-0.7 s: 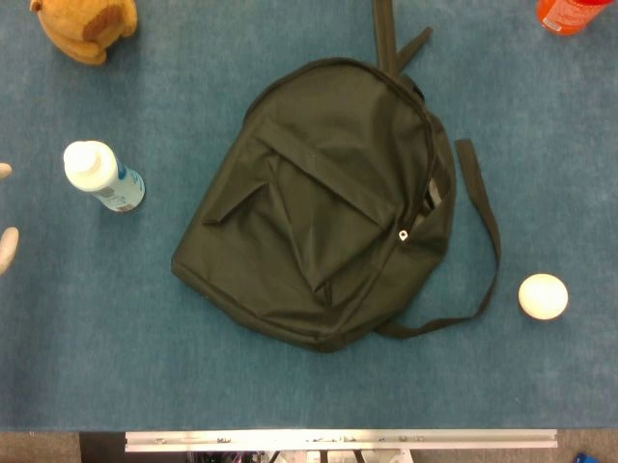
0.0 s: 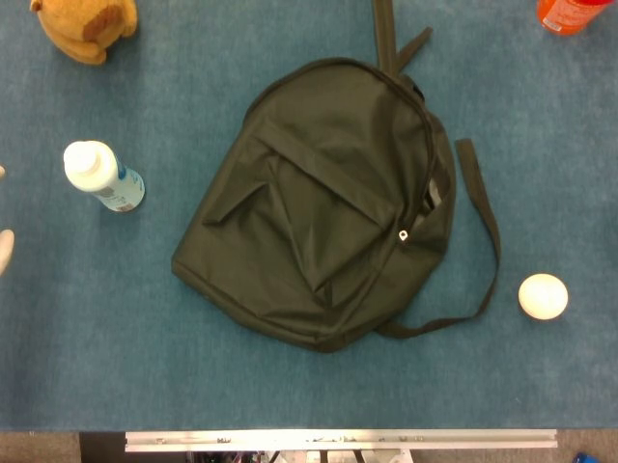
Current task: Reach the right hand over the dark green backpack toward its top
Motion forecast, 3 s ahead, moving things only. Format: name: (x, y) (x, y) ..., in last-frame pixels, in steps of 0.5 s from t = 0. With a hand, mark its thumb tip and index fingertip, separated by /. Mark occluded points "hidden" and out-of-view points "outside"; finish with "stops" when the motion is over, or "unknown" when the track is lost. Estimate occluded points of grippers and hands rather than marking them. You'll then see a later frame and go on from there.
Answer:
right robot hand: outside (490, 216)/(433, 174) (368, 235)/(322, 193) (343, 256)/(290, 198) (339, 256)/(287, 199) (345, 242)/(295, 183) (359, 230)/(310, 165)

